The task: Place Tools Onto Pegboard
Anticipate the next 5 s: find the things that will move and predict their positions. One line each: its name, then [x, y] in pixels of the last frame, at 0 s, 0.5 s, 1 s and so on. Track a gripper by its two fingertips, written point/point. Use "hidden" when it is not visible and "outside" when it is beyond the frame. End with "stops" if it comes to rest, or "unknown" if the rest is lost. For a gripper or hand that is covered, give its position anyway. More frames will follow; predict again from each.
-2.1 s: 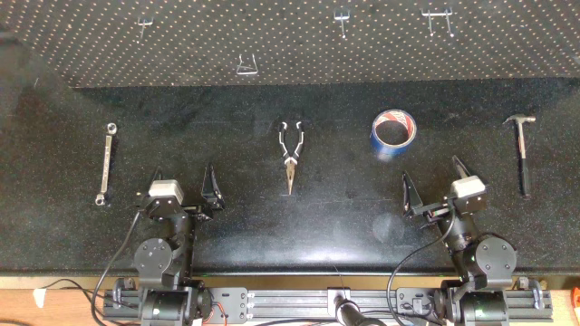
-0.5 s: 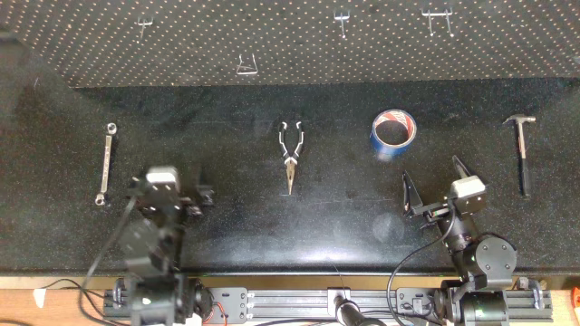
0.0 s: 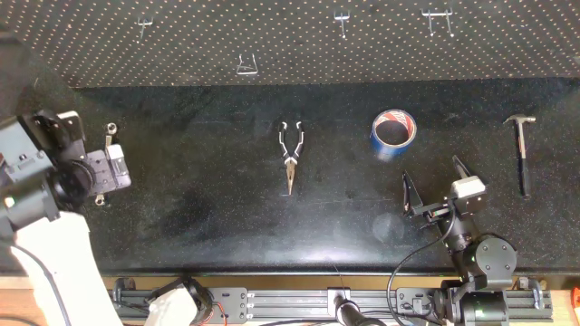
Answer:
silver ring wrench: [106, 164] [106, 164] [106, 164] [106, 164] [106, 164] [84, 147] [75, 119] [127, 116] [137, 105] [141, 95] [142, 89]
left gripper: [72, 161]/[121, 154] [79, 168]/[119, 166] [86, 164]/[122, 165] [91, 165]/[125, 166] [96, 166]/[119, 166] [81, 149]/[88, 148] [71, 122]/[79, 121] [123, 119]/[132, 117] [132, 108]/[142, 107] [136, 98]/[145, 97] [137, 93]/[146, 91]

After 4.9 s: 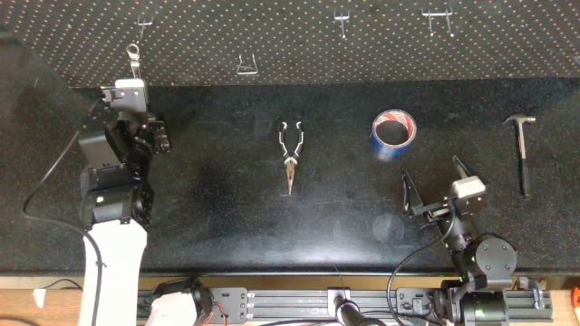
silver ring wrench: [141, 90] [142, 86] [150, 81] [147, 75] [157, 60] [160, 54] stops
left gripper: [137, 93]/[146, 91] [138, 90]/[147, 88] [146, 84]/[155, 82] [142, 79]/[151, 77] [138, 103]/[173, 100] [160, 122]/[207, 121] [190, 134]/[237, 135] [231, 156]/[275, 156] [257, 163]/[299, 163] [263, 155]/[304, 155] [270, 148]/[309, 148]

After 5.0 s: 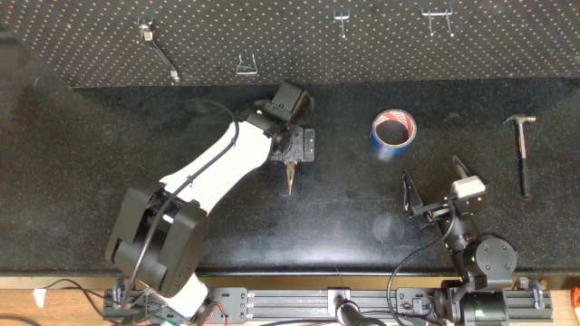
black and white needle-nose pliers: [291, 156] [291, 156] [291, 156] [291, 156] [291, 156] [290, 156] [289, 156] [289, 156] [230, 136] [217, 86] [223, 49]
left gripper: [270, 148]/[309, 148] [273, 142]/[311, 142] [275, 141]/[313, 141] [274, 142]/[312, 142] [274, 143]/[311, 143] [276, 143]/[305, 143] [278, 142]/[299, 142] [278, 142]/[299, 142] [215, 122]/[237, 118] [201, 76]/[226, 71] [208, 40]/[233, 36]

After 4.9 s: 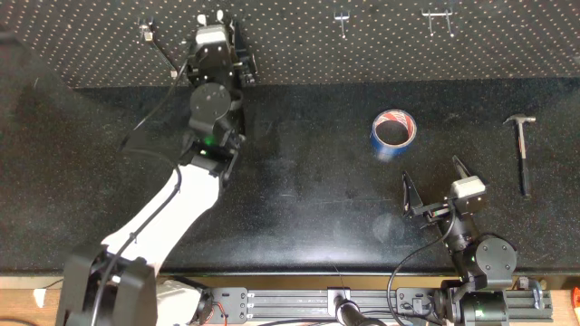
black and white needle-nose pliers: [221, 48] [233, 51] [244, 66] stops
blue tape roll: [392, 133] [392, 133] [392, 133] [392, 133] [392, 133] [392, 133] [392, 133] [392, 133] [392, 133] [390, 109] [375, 70]
left gripper: [206, 39]/[230, 34] [218, 43]/[242, 40] [210, 63]/[255, 59] [157, 137]/[207, 130] [148, 168]/[198, 159] stops
right gripper: [404, 171]/[454, 156] [404, 171]/[454, 156] [404, 171]/[454, 156] [404, 171]/[454, 156] [404, 171]/[454, 156] [404, 171]/[454, 156] [406, 171]/[456, 156] [380, 129]/[426, 120] [356, 137]/[394, 131] [362, 116]/[381, 113] [351, 81]/[359, 78]

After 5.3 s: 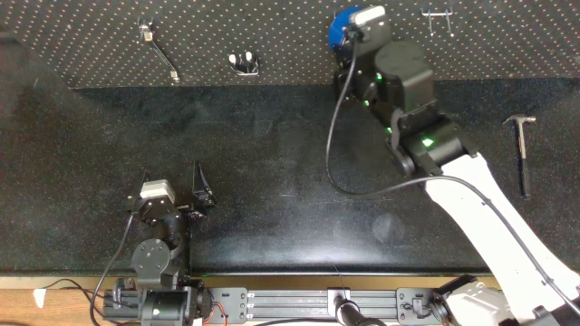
blue tape roll: [354, 34] [343, 34] stops
black-handled claw hammer: [523, 154] [523, 154] [523, 154] [523, 154] [523, 154] [523, 154] [523, 154] [524, 149] [524, 120] [469, 79] [443, 63]
right gripper: [330, 45]/[338, 43] [318, 43]/[326, 41] [317, 53]/[336, 48] [416, 138]/[456, 134] [498, 154]/[535, 154] [499, 163]/[535, 161] [503, 164]/[534, 162] [520, 158]/[529, 158] [519, 132]/[529, 132] [464, 93]/[474, 93] [438, 77]/[448, 76]

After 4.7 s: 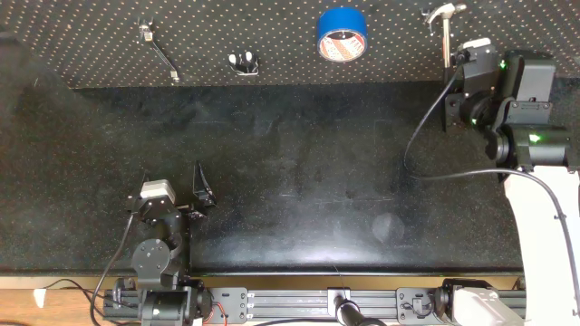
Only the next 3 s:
black-handled claw hammer: [447, 63] [440, 63] [435, 39] stops
right gripper: [442, 78]/[452, 77] [436, 76]/[446, 75] [417, 118]/[465, 112] [396, 159]/[444, 143] [397, 164]/[446, 148] [399, 169]/[448, 153] [400, 172]/[449, 156]

